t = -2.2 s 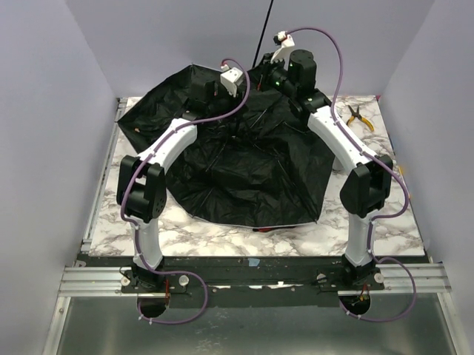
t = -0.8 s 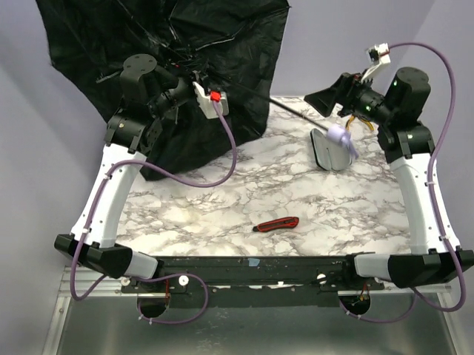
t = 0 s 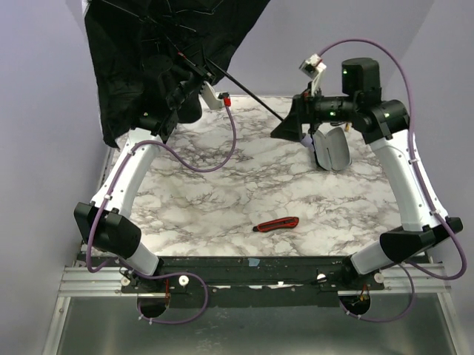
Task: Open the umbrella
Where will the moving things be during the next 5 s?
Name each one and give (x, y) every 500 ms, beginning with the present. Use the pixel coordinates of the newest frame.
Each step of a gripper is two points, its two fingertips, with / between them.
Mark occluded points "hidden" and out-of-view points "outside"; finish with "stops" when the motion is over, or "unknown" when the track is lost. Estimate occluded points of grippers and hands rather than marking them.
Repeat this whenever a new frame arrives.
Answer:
black and lavender umbrella: (169, 56) (167, 58) (170, 58) (165, 56) (167, 54) (174, 52) (179, 52) (178, 53) (172, 58) (173, 58) (217, 44)
robot's left gripper: (200, 42)/(200, 44) (199, 42)/(198, 44) (203, 47)/(202, 49) (200, 45)/(199, 46) (202, 43)/(202, 44) (207, 35)/(206, 37) (201, 23)/(200, 25) (202, 20)/(201, 22) (199, 26)/(198, 29) (200, 35)/(198, 41) (213, 55)/(208, 65)
robot's right gripper: (271, 133)/(284, 121) (270, 138)/(281, 127) (267, 135)/(279, 123) (272, 155)/(275, 152) (271, 160)/(271, 159) (271, 161)/(272, 160) (271, 156)/(272, 156) (272, 153)/(273, 152) (272, 155)/(272, 155) (263, 164)/(264, 164) (261, 155)/(261, 155)

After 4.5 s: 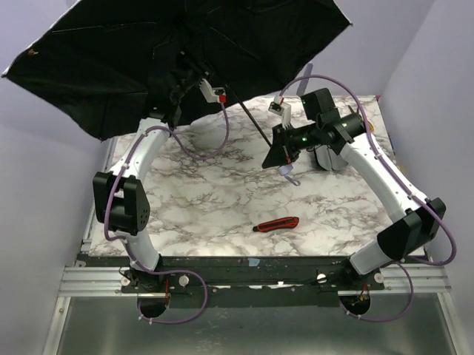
black and lavender umbrella: (173, 58) (217, 44) (232, 44) (247, 43) (241, 46) (243, 46) (256, 47) (254, 48) (258, 52) (264, 61) (261, 65)
robot's left gripper: (199, 35)/(197, 40) (213, 55)/(208, 65) (202, 65)/(200, 80) (177, 99)/(187, 120) (216, 120)/(226, 137) (250, 76)/(264, 81) (257, 73)/(264, 72) (261, 78)/(266, 76) (268, 87)/(268, 87) (266, 111)/(267, 110) (271, 102)/(272, 101)
robot's right gripper: (263, 164)/(264, 164) (261, 155)/(261, 155) (267, 160)/(267, 160) (260, 162)/(261, 162) (257, 166)/(257, 166) (256, 165)/(256, 164) (256, 166)/(257, 166) (257, 168)/(257, 167) (257, 173)/(259, 170) (260, 176)/(270, 164) (265, 175)/(277, 160)

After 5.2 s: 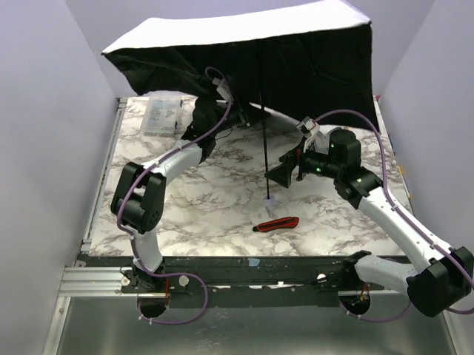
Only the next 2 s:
black and lavender umbrella: (259, 67) (249, 90) (237, 104) stops
robot's left gripper: (269, 113)/(269, 113) (257, 125)/(266, 123) (238, 150)/(255, 151) (206, 166)/(227, 179) (153, 179)/(177, 195)
robot's right gripper: (265, 173)/(279, 158) (267, 175)/(281, 160) (274, 197)/(286, 178) (291, 217)/(304, 192) (318, 204)/(340, 184)

